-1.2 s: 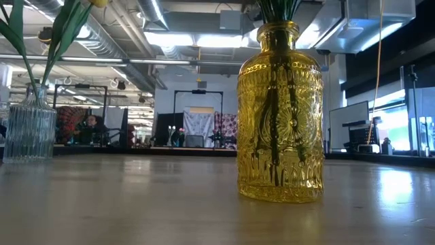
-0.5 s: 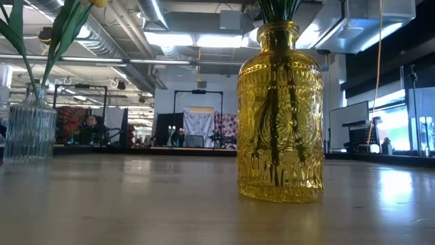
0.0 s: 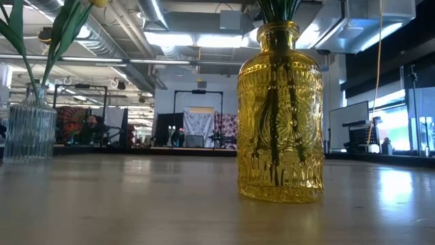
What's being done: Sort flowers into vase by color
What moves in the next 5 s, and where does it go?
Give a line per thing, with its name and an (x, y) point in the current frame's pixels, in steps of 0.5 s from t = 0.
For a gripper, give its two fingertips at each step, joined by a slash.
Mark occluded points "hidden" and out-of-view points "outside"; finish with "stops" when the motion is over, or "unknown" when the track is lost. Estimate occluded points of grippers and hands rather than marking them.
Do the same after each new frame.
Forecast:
yellow tulip with green leaves: (63, 38) (63, 38) (63, 38) (63, 38) (63, 38) (63, 38) (63, 38) (63, 38) (61, 38) (54, 37) (42, 35)
left gripper: outside outside outside outside outside outside outside outside (110, 41)/(104, 50) (121, 53)/(119, 63) (122, 65)/(122, 74)
right gripper: outside outside outside outside outside (313, 20)/(315, 19) (323, 12)/(326, 11) (337, 1)/(339, 0) (340, 6)/(342, 4) (341, 36)/(343, 31) (341, 102)/(341, 86)

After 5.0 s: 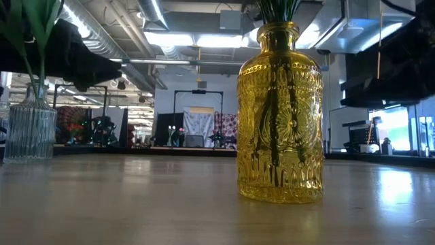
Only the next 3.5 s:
right gripper: (341, 102)/(341, 86) (342, 103)/(341, 86) (341, 101)/(341, 86) (334, 72)/(335, 68) (334, 67)/(335, 65) stops

